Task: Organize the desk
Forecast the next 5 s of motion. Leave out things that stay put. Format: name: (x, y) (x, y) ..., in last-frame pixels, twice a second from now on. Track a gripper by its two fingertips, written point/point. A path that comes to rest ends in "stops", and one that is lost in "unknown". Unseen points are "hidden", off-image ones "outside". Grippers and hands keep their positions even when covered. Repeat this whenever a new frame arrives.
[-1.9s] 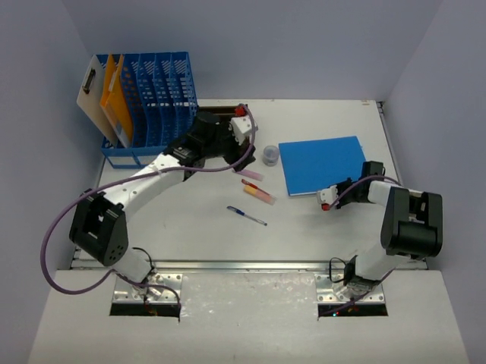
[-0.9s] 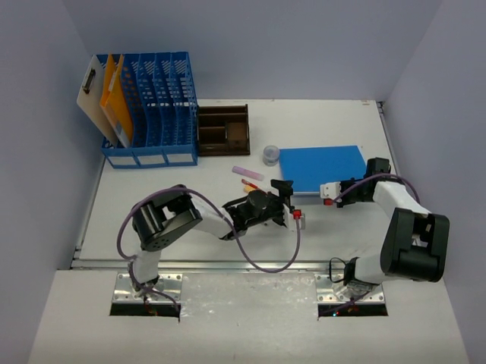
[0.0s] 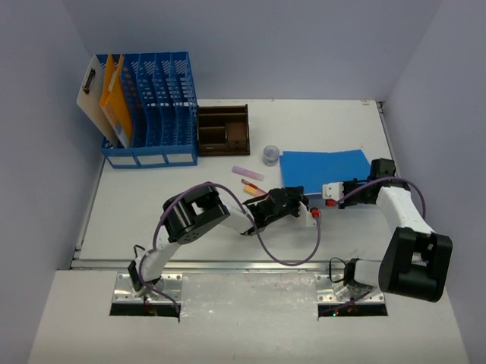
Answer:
blue folder: (327, 172) (327, 173) (324, 173) (322, 172) (323, 173) (323, 174) (327, 165) (332, 144) (322, 151) (307, 168) (305, 173)
small clear plastic jar: (270, 155) (270, 155) (267, 156) (260, 156) (260, 156) (260, 156) (260, 156) hidden (260, 156) hidden hidden
robot's left gripper: (305, 188)/(305, 188) (301, 190)/(301, 190) (304, 183)/(304, 183) (303, 171)/(305, 186) (311, 164)/(313, 181) (310, 174)/(310, 194) (309, 173)/(312, 197) (286, 126)/(307, 159) (276, 117)/(296, 141) (269, 93)/(285, 110) (281, 127)/(291, 139)
robot's right gripper: (329, 193)/(329, 191) (339, 199)/(340, 181) (345, 197)/(347, 179) (351, 175)/(351, 174) (352, 181)/(353, 180) (353, 179)/(354, 178) (354, 174)/(354, 173) (364, 146)/(365, 146) (349, 154)/(349, 153) (339, 163)/(340, 162) (339, 161)/(339, 160)

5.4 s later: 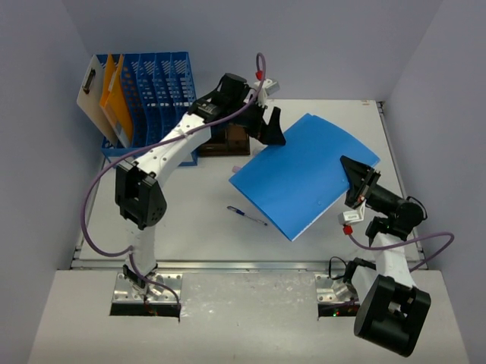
blue folder: (305, 174) (302, 178) (301, 171) (280, 156) (265, 152) (268, 163) (274, 165) (282, 162) (303, 150) (325, 138) (321, 147)
robot's left gripper: (272, 131)/(285, 143) (289, 159)/(290, 162) (284, 162)/(284, 162) (263, 143)/(263, 143) (250, 145)/(250, 145) (254, 157)/(254, 157) (264, 163)/(264, 163) (270, 136)/(269, 161) (221, 77)/(246, 103) (270, 148)/(284, 178) (297, 155)/(313, 187)
robot's right gripper: (339, 160)/(339, 159) (336, 161)/(337, 161) (332, 167)/(339, 155) (336, 162)/(347, 146) (352, 126)/(370, 96) (322, 144)/(327, 118) (304, 153)/(306, 137) (302, 149)/(303, 147) (325, 140)/(326, 140) (348, 126)/(349, 127) (345, 135)/(346, 137)

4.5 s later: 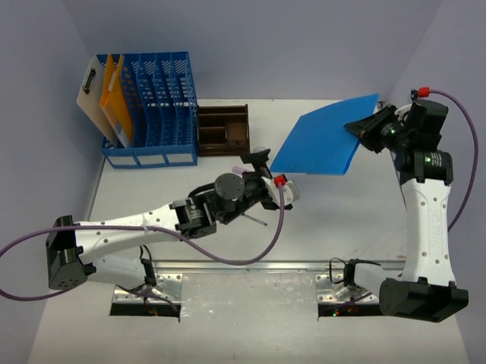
blue folder: (325, 138) (321, 147) (315, 149) (307, 152) (256, 101) (163, 49) (96, 20) (106, 29) (105, 32) (105, 36) (105, 47)
robot's left gripper: (270, 148)/(284, 178) (297, 155)/(313, 187) (315, 150)/(322, 168) (312, 151)/(312, 152) (254, 109)/(255, 110) (141, 38)/(142, 38) (71, 3)/(73, 3) (80, 14)/(82, 14) (90, 25)/(91, 25) (89, 27)/(90, 27) (96, 49)/(97, 49)
robot's right gripper: (348, 126)/(349, 127) (345, 135)/(346, 137) (341, 137)/(341, 139) (340, 128)/(341, 148) (349, 105)/(362, 122) (341, 119)/(359, 130) (338, 120)/(356, 130) (335, 123)/(352, 132) (332, 124)/(349, 133) stops

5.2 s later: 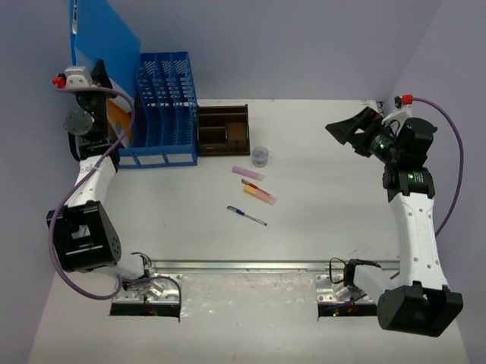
blue folder: (105, 53) (105, 61) (106, 69) (115, 83) (121, 87) (127, 94) (130, 99) stops
robot's left gripper: (97, 60)/(98, 60) (98, 75)/(99, 75) (102, 86)/(103, 86) (110, 98)/(111, 98) (117, 96)/(118, 96) (123, 104)/(124, 104) (113, 94)/(134, 94) (84, 43)/(121, 54) (176, 153)/(197, 167) (173, 167)/(195, 177) (174, 168)/(196, 177)
robot's right gripper: (329, 125)/(345, 135) (330, 125)/(346, 135) (330, 125)/(346, 134) (330, 125)/(347, 134) (330, 126)/(347, 134) (329, 128)/(347, 136) (328, 132)/(346, 138) (321, 145)/(342, 147) (292, 177)/(310, 170) (269, 169)/(286, 160) (259, 162)/(276, 153)

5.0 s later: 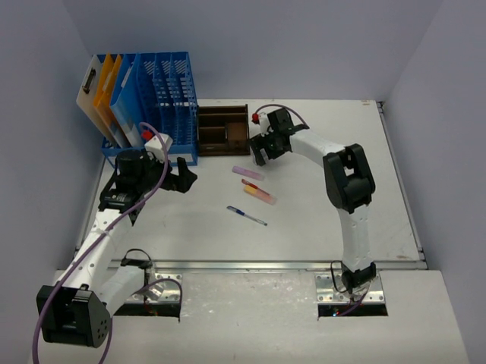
small clear plastic jar: (260, 156) (262, 156) (263, 155) (254, 144) (233, 138) (234, 135) (236, 131) (236, 128) stops
robot's right gripper: (258, 162)/(275, 152) (256, 159)/(273, 149) (256, 156)/(267, 150) (253, 132)/(264, 124) (224, 136)/(233, 125) (229, 134)/(238, 122) (232, 131)/(241, 120) (228, 128)/(241, 113) (245, 142)/(254, 128) (264, 219)/(267, 214) (258, 223)/(260, 218)

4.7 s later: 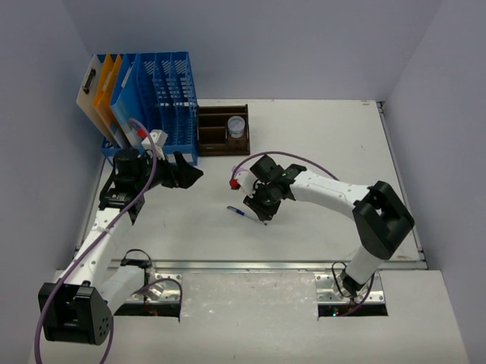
blue pen: (247, 215) (247, 215) (246, 214) (240, 180) (228, 168) (222, 172) (219, 169) (210, 133) (199, 112) (204, 111) (205, 114)
robot's left gripper: (182, 168)/(201, 173) (182, 167)/(201, 172) (180, 167)/(199, 171) (179, 159)/(192, 161) (203, 163)/(213, 164) (209, 152)/(216, 153) (216, 150)/(216, 150) (203, 104)/(204, 105) (196, 90)/(197, 90) (205, 93)/(207, 94) (206, 93)/(207, 93)
robot's right gripper: (261, 219)/(263, 214) (254, 221)/(256, 217) (252, 218)/(252, 218) (245, 181)/(245, 181) (231, 177)/(231, 177) (225, 178)/(225, 178) (223, 180)/(225, 179) (245, 164)/(258, 159) (260, 173)/(276, 165) (264, 173)/(280, 165) (264, 173)/(280, 165)

